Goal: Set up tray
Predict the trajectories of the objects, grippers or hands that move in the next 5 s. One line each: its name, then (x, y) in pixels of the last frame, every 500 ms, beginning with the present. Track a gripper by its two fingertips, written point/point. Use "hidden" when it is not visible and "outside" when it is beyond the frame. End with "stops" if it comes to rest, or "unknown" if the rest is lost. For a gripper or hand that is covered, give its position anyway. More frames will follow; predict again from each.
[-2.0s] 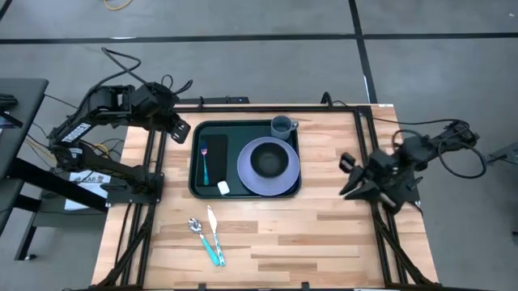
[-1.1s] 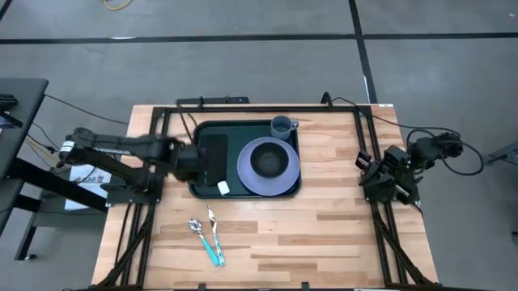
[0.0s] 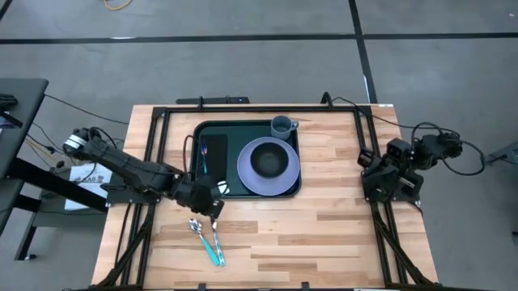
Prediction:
teal-handled spoon: (205, 241) (205, 241) (205, 241) (205, 241) (205, 241) (205, 241) (205, 241) (205, 241) hidden (193, 230) hidden
robot's left gripper: (216, 213)/(216, 213) (204, 238)/(211, 237) (202, 235)/(208, 234) (197, 239)/(201, 242) (201, 236)/(199, 241) (203, 234)/(199, 239) (207, 240)/(202, 246) (208, 242)/(204, 247) (203, 243)/(202, 244) (189, 209)/(188, 210) (193, 167)/(192, 168)
robot's right gripper: (367, 179)/(363, 177) (355, 189)/(352, 186) (352, 191)/(350, 189) (352, 191)/(350, 189) (351, 185)/(348, 183) (348, 178)/(346, 176) (348, 176)/(346, 174) (349, 174)/(347, 172) (349, 174)/(347, 172) (349, 172)/(347, 170) (347, 170)/(345, 168)

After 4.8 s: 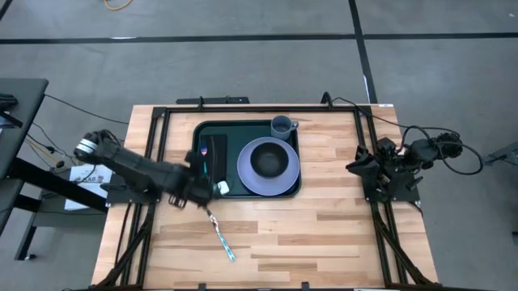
teal-handled spoon: hidden hidden hidden (210, 143) (211, 140) (213, 135) (216, 133) (219, 131) (220, 130) (219, 130) (209, 133)
robot's left gripper: (192, 177)/(191, 179) (201, 154)/(200, 155) (205, 150)/(204, 151) (211, 146)/(210, 147) (213, 138)/(212, 139) (213, 133)/(212, 134) (226, 127)/(225, 128) (227, 126)/(226, 127) (225, 118)/(222, 122) (202, 106)/(204, 114) (179, 96)/(186, 104)
robot's right gripper: (347, 170)/(346, 168) (342, 161)/(341, 160) (299, 170)/(300, 169) (257, 168)/(257, 168) (236, 152)/(237, 152) (234, 144)/(236, 142) (234, 144)/(236, 142) (235, 143)/(236, 143) (234, 142)/(235, 142) (227, 147)/(228, 147) (211, 151)/(211, 153)

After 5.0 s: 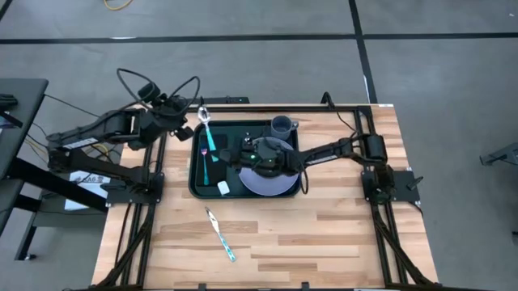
teal-handled spoon: (209, 133) (213, 139) (204, 165) (207, 161) (210, 163) stops
robot's left gripper: (179, 96)/(186, 104) (173, 96)/(180, 104) (158, 96)/(165, 102) (146, 95)/(154, 101) (149, 97)/(157, 103) (151, 98)/(159, 105) stops
robot's right gripper: (211, 151)/(211, 153) (211, 155)/(211, 156) (203, 177)/(204, 178) (202, 170)/(202, 172) (208, 172)/(208, 174) (206, 172)/(207, 174) (201, 171)/(201, 172) (204, 171)/(205, 173) (206, 171)/(207, 174) (204, 172)/(207, 178) (202, 173)/(208, 181)

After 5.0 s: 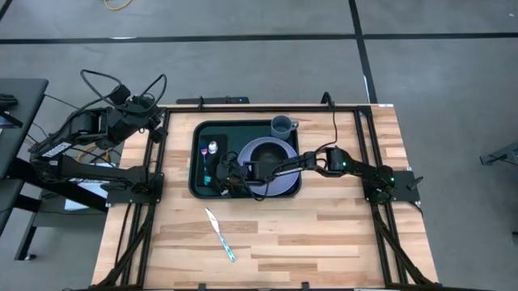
robot's left gripper: (154, 100)/(161, 108) (154, 100)/(161, 108) (157, 103)/(163, 111) (160, 105)/(165, 114) (160, 107)/(166, 115) (168, 144)/(172, 150) (196, 181)/(201, 184) (209, 193)/(214, 196) (211, 198)/(216, 200) (213, 199)/(220, 201) (215, 223)/(223, 221)
robot's right gripper: (202, 173)/(208, 181) (203, 174)/(209, 182) (204, 175)/(211, 183) (205, 179)/(212, 186) (187, 163)/(194, 168) (217, 194)/(226, 188) (292, 196)/(297, 183) (317, 211)/(314, 199) (319, 187)/(320, 179) (317, 185)/(316, 176) (323, 186)/(321, 177)

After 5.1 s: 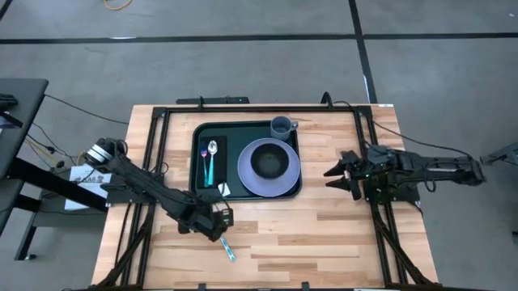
knife with patterned blue handle: (219, 234) (219, 234) (219, 234) (219, 234) (218, 236) (217, 226) (218, 198) (221, 161) (219, 157) (220, 159) (221, 161)
robot's left gripper: (213, 226)/(221, 225) (218, 241)/(226, 239) (219, 238)/(227, 237) (214, 241)/(222, 240) (217, 241)/(218, 241) (216, 248)/(216, 248) (219, 195)/(219, 195) (220, 162)/(220, 162) (218, 162)/(218, 162) (220, 164)/(220, 164) (221, 166)/(222, 166)

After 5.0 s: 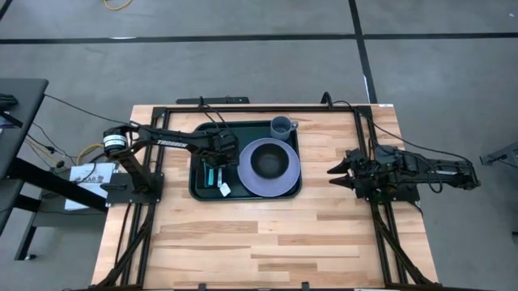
robot's left gripper: (221, 166)/(221, 166) (219, 166)/(223, 166) (218, 158)/(223, 158) (222, 136)/(227, 136) (219, 127)/(225, 128) (240, 142)/(245, 146) (212, 162)/(215, 167) (191, 198)/(189, 204) (186, 203)/(183, 209) (191, 196)/(188, 201) (198, 184)/(197, 190)
robot's right gripper: (329, 181)/(327, 173) (329, 182)/(327, 174) (328, 183)/(326, 174) (333, 170)/(331, 160) (326, 174)/(324, 163) (322, 177)/(321, 166) stops

